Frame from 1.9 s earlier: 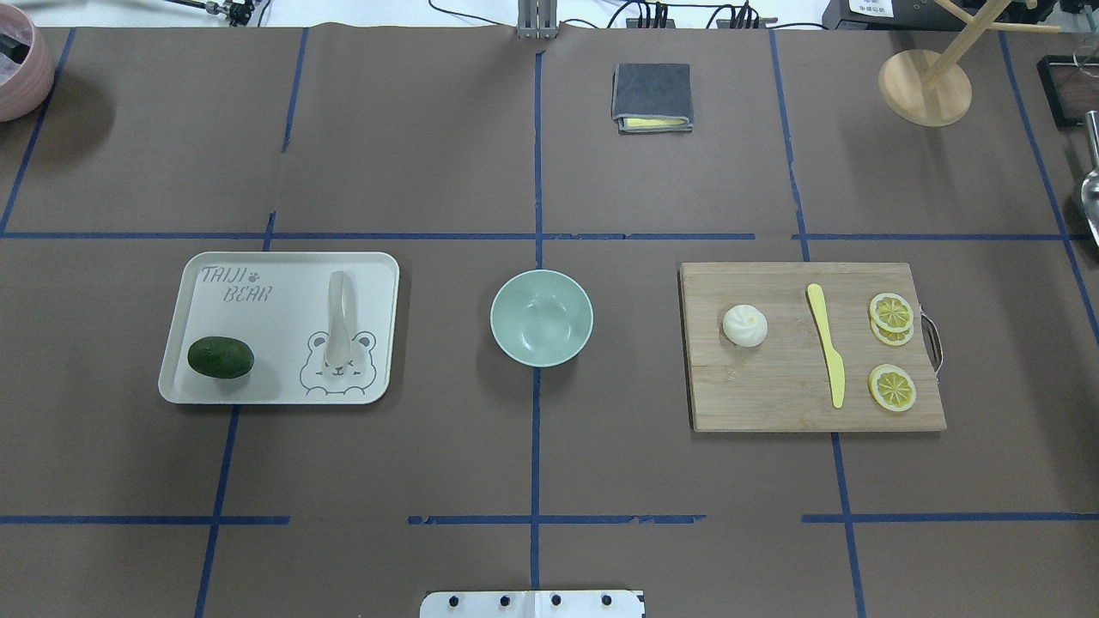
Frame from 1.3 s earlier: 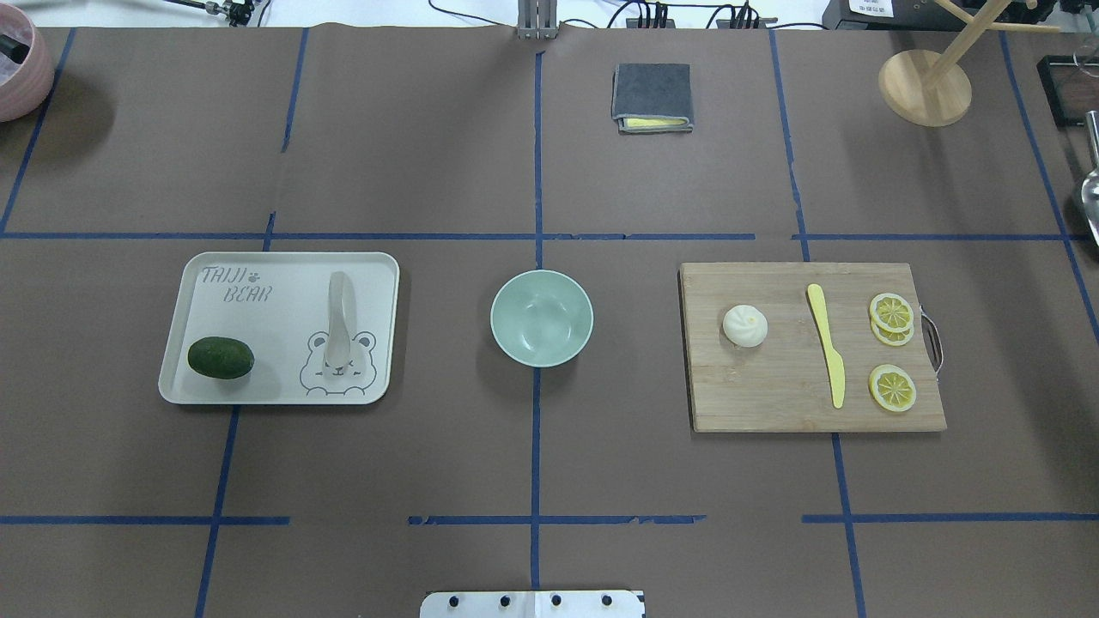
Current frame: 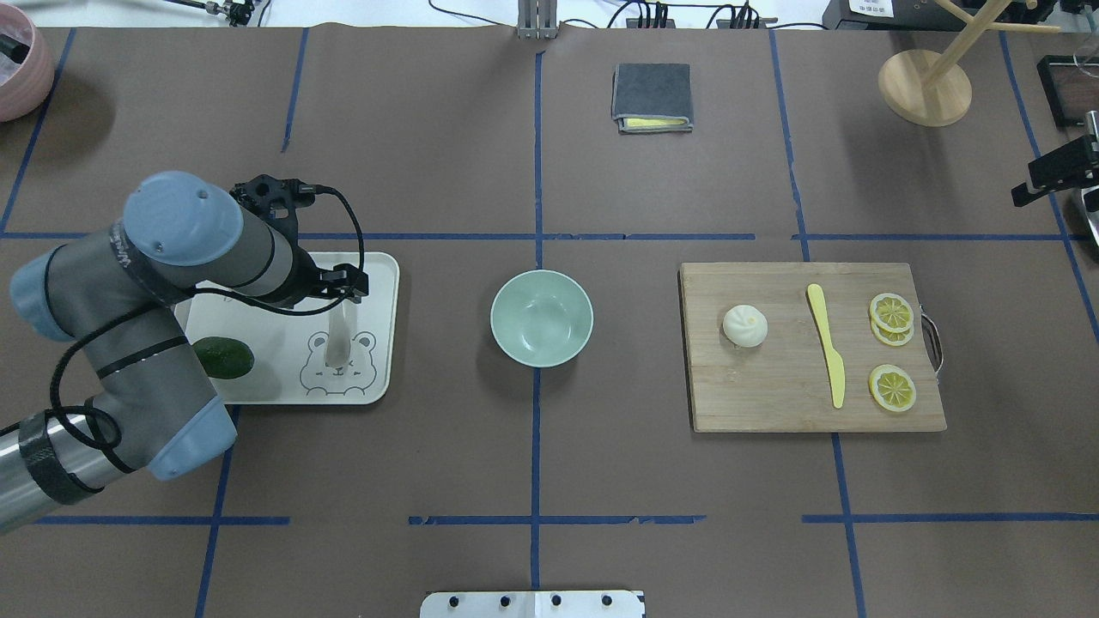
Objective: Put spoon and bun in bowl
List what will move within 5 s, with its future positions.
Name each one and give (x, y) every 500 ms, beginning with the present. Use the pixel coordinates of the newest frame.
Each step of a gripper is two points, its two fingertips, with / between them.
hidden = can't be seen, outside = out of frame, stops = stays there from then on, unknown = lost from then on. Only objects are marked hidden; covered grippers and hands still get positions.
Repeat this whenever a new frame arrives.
white soup spoon: (338, 324) (338, 324) (338, 324) (336, 324) (324, 311) (319, 275) (354, 261) (358, 260) (382, 265) (448, 278) (520, 294)
white round bun: (744, 324) (744, 324) (744, 324) (744, 324) (744, 324) (744, 324) (744, 324) (744, 324) (754, 319) (780, 291) (809, 257)
robot's left gripper: (292, 300)/(354, 296) (303, 314)/(359, 311) (310, 315)/(358, 313) (324, 314)/(348, 313) (323, 299)/(334, 298) (314, 258)/(326, 257) (348, 245)/(360, 242) (350, 244)/(362, 242) (371, 250)/(383, 247) (452, 258)/(464, 254) (508, 277)/(519, 273)
robot's right gripper: (1017, 199)/(1085, 204) (925, 220)/(991, 226) (900, 227)/(965, 233) (895, 229)/(961, 236) (851, 243)/(916, 249) (744, 286)/(809, 291) (711, 322)/(774, 324) (720, 325)/(769, 326) (751, 319)/(761, 319) (787, 282)/(797, 283) (808, 255)/(814, 256)

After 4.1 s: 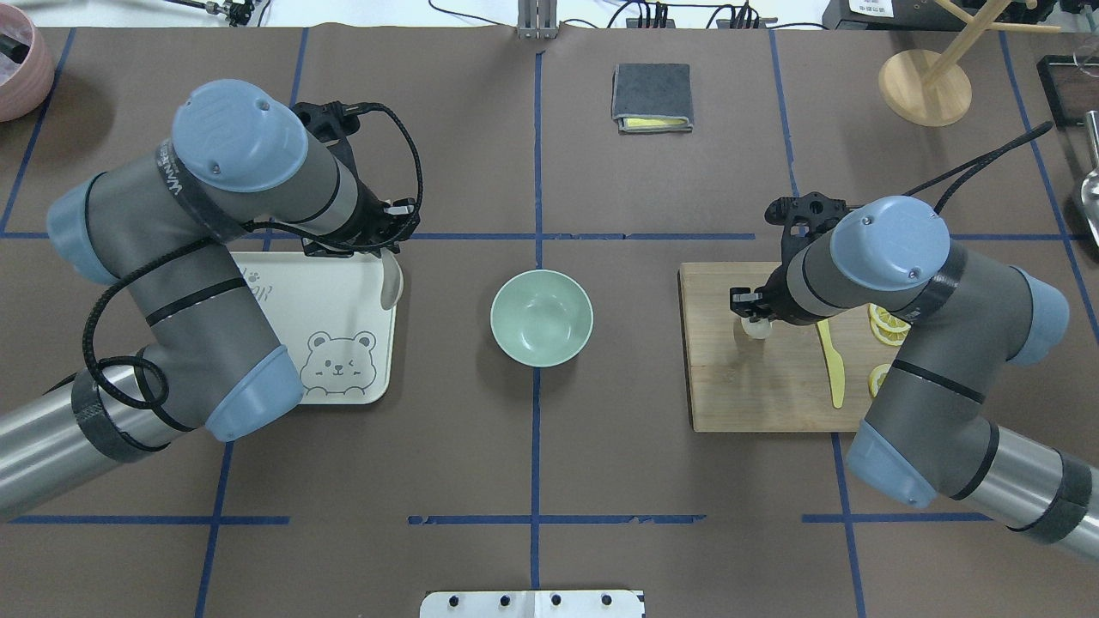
white soup spoon: (390, 266) (464, 282) (522, 295) (531, 303) (538, 308) (538, 306) (538, 306) (537, 306) (535, 306) (531, 307) (526, 308)
white round bun: (757, 318) (787, 284) (808, 257) (804, 255) (795, 254) (716, 272) (613, 296) (580, 309) (563, 318) stops
robot's left gripper: (384, 250)/(396, 246) (472, 262)/(483, 257) (512, 283)/(523, 278) (516, 294)/(538, 285) (487, 284)/(548, 258) (403, 244)/(471, 226) (298, 203)/(374, 197) (212, 164)/(293, 166) (185, 154)/(267, 159) (183, 155)/(265, 160) (172, 155)/(254, 162)
robot's right gripper: (756, 313)/(765, 314) (794, 273)/(804, 275) (808, 253)/(815, 255) (807, 252)/(814, 253) (794, 251)/(801, 252) (722, 264)/(730, 265) (612, 292)/(619, 293) (562, 306)/(569, 307) (534, 303)/(580, 309) (515, 297)/(583, 306) (516, 287)/(586, 297)

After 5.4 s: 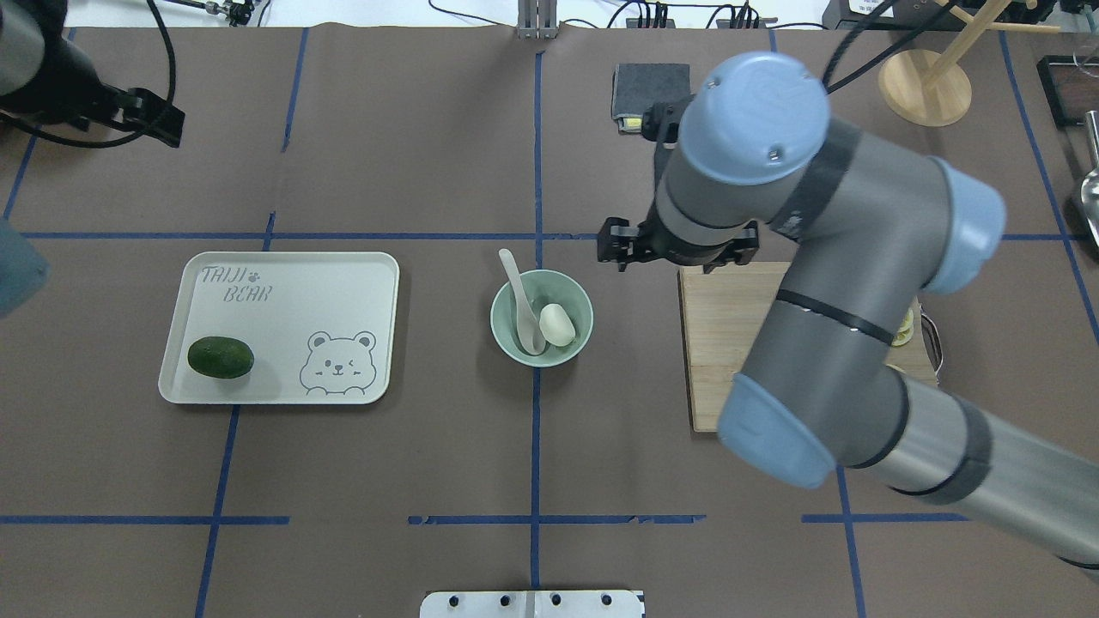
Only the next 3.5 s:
robot's left gripper: (82, 122)/(167, 139) outside outside outside outside outside outside outside
robot's right gripper: (630, 262)/(707, 264) (862, 215)/(940, 208) (1097, 212)/outside outside outside outside outside outside

